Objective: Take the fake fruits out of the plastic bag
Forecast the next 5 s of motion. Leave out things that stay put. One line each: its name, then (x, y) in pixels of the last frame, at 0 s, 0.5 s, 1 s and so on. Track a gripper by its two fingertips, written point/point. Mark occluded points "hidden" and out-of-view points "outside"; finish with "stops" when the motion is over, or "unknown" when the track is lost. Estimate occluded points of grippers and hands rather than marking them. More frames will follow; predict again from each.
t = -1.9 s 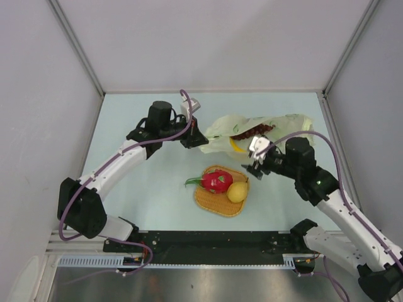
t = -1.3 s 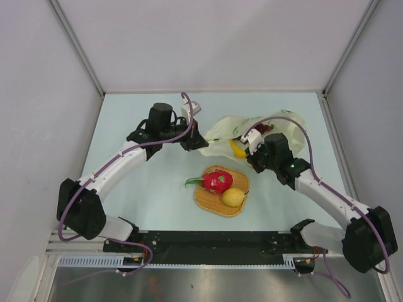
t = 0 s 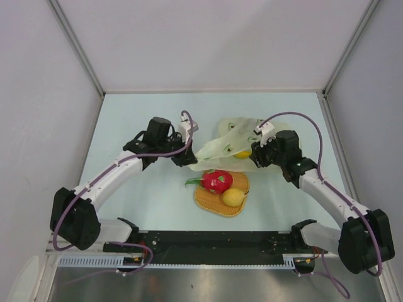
pale green plastic bag: (244, 145) (263, 112) (258, 139) (260, 143) (262, 142) (264, 143) (264, 141) (264, 139) (264, 142) stops
yellow banana: (246, 153) hidden (259, 148) (263, 152) (263, 151) (259, 153) (257, 150) (255, 147) (256, 146) stops
robot's left gripper: (197, 161)/(197, 161) (221, 84)/(221, 84) (214, 134)/(214, 134) (217, 134)/(217, 134) (219, 133)/(219, 133) (227, 133)/(227, 133) (244, 112)/(244, 112) (246, 112)/(246, 112) (245, 115)/(245, 115) stops
robot's right gripper: (250, 156)/(256, 152) (285, 101)/(292, 99) (290, 125)/(298, 123) (261, 157)/(271, 151) (266, 164)/(281, 156) (260, 151)/(274, 141) (265, 150)/(277, 141) (266, 138)/(279, 131) (260, 150)/(260, 150) (266, 151)/(266, 151) (251, 166)/(251, 166)

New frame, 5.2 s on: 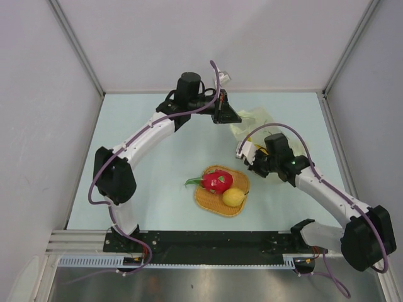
pale green plastic bag: (268, 143) (270, 139) (270, 137) (269, 138) (268, 133) (266, 114) (261, 121) (258, 140) (254, 141) stops
yellow banana: (259, 149) (258, 148) (257, 147) (256, 145) hidden hidden (260, 124) (255, 151) stops
large bunch of dark red grapes: hidden hidden hidden hidden hidden hidden (266, 138) (264, 139) (260, 141) (258, 142) hidden
robot's left gripper: (242, 120)/(242, 120) (242, 122)/(242, 122) (242, 124)/(242, 124) (240, 127)/(240, 127) (240, 126)/(240, 126) (232, 72)/(232, 72) (229, 126)/(229, 126) (220, 144)/(220, 144) (216, 149)/(216, 149) (217, 148)/(217, 148) (220, 144)/(220, 144)
robot's right gripper: (249, 167)/(249, 167) (258, 161)/(259, 160) (255, 156)/(261, 148) (254, 148)/(258, 143) (255, 147)/(259, 141) (264, 119)/(269, 114) (257, 143)/(260, 138) (256, 161)/(266, 149) (252, 155)/(262, 147) (250, 148)/(256, 143) (252, 143)/(252, 143)

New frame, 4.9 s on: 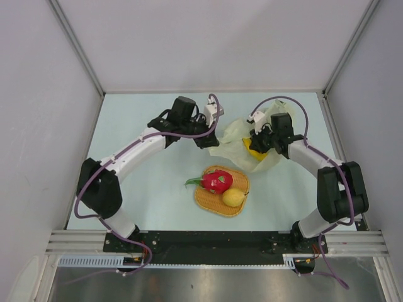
pale green plastic bag: (254, 140) (253, 141) (254, 140) (255, 138) (258, 137) (260, 134) (260, 133) (260, 130) (261, 132) stops
yellow banana: (255, 150) (261, 152) (260, 152) (257, 152) (254, 156) (221, 183) (206, 206) (211, 205) (215, 210) (223, 210) (225, 208)
robot's left gripper: (219, 145)/(219, 145) (222, 141)/(222, 141) (222, 139)/(222, 139) (222, 139)/(222, 139) (222, 139)/(222, 139) (222, 138)/(222, 138) (214, 132)/(214, 132) (210, 129)/(210, 129) (213, 133)/(213, 133) stops
robot's right gripper: (251, 146)/(252, 145) (257, 143)/(258, 142) (252, 151)/(258, 145) (256, 150)/(259, 146) (257, 159)/(259, 154) (223, 185)/(224, 180) (202, 212)/(204, 208) (205, 205)/(208, 201) (209, 212)/(211, 207) (217, 213)/(219, 208) (217, 210)/(221, 202)

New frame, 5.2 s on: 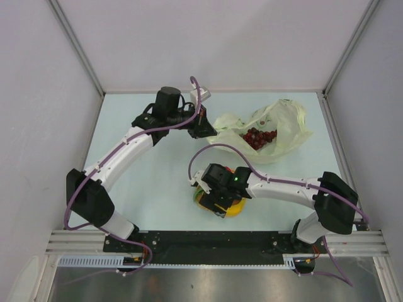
pale green plastic bag: (263, 132) (261, 133) (255, 137) (249, 143) (250, 139) (249, 134) (248, 131) (248, 123) (247, 122) (250, 141) (250, 142)
large bunch of dark red grapes: (258, 138) (258, 138) hidden (257, 139) (255, 140) (252, 136) (249, 124) (247, 124) (248, 133) (271, 152) (267, 151)
robot's left gripper: (217, 133)/(217, 133) (215, 135)/(215, 135) (209, 147)/(209, 147) (208, 146)/(208, 146) (209, 144)/(209, 144) (209, 144)/(209, 144) (211, 146)/(211, 146) (210, 132)/(210, 132) (203, 130)/(203, 130) (209, 163)/(209, 163) (212, 159)/(212, 159)
robot's right gripper: (217, 214)/(224, 198) (226, 187)/(233, 172) (246, 148)/(251, 143) (246, 172)/(250, 167) (253, 143)/(262, 136) (256, 133)/(256, 133) (251, 113)/(251, 113) (249, 119)/(249, 119) (252, 127)/(252, 127) (282, 154)/(282, 154) (272, 149)/(272, 149)

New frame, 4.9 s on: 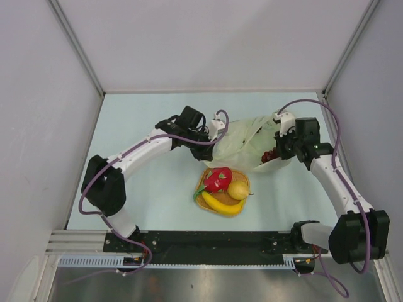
pale green plastic bag: (249, 143) (253, 139) (255, 128) (254, 122) (254, 122) (254, 123) (254, 123) (254, 125) (252, 130) stops
large bunch of dark red grapes: (271, 156) (255, 132) (234, 151) (218, 182) (217, 192) (221, 194) (224, 197) stops
small cluster of dark red grapes: hidden hidden (257, 124) (256, 123) (257, 124) (258, 125) (258, 124) (258, 124) hidden hidden (249, 128)
yellow pear: (239, 190) (239, 190) (239, 190) (239, 190) (239, 190) (239, 190) (241, 187) (244, 183) stops
robot's left gripper: (212, 159)/(212, 159) (214, 151)/(214, 151) (209, 130)/(209, 130) (208, 134)/(208, 134) (210, 134)/(210, 134) (210, 134)/(210, 134) (210, 136)/(210, 136) (210, 136)/(210, 136) (212, 137)/(212, 137) (213, 138)/(213, 138) (221, 145)/(221, 145)
robot's right gripper: (276, 150)/(276, 150) (263, 129)/(263, 129) (231, 143)/(231, 143) (221, 172)/(221, 172) (222, 182)/(222, 182) (223, 186)/(223, 186) (226, 192)/(226, 192) (224, 191)/(225, 183) (234, 144)/(235, 142) (258, 147)/(258, 147) (255, 133)/(261, 130)

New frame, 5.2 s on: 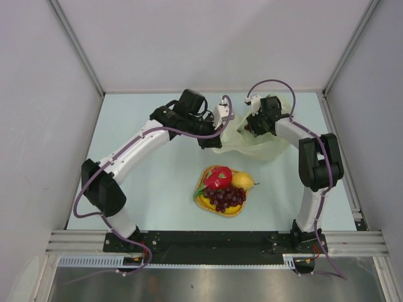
pale green plastic bag: (255, 131) (253, 127) (254, 128) (256, 125) (258, 122) (259, 120) (259, 120) (248, 118) (221, 119) (197, 121) (184, 123)
small cluster of dark red grapes: (249, 128) (245, 123) (249, 126) (243, 147) (236, 169) (232, 184) stops
robot's left gripper: (222, 147)/(222, 147) (224, 152)/(224, 152) (224, 154)/(224, 154) (226, 150)/(226, 150) (222, 145)/(222, 145) (223, 145)/(223, 145) (223, 146)/(223, 146) (216, 136)/(216, 136) (145, 114)/(145, 114) (117, 107)/(140, 113) (126, 125)/(149, 132)
robot's right gripper: (253, 132)/(260, 128) (244, 120)/(248, 118) (249, 122)/(249, 122) (250, 129)/(250, 129) (230, 170)/(230, 170) (228, 178)/(228, 178) (225, 180)/(231, 171) (239, 149)/(249, 142) (255, 122)/(274, 116) (260, 125)/(281, 123) (273, 146)/(296, 148)

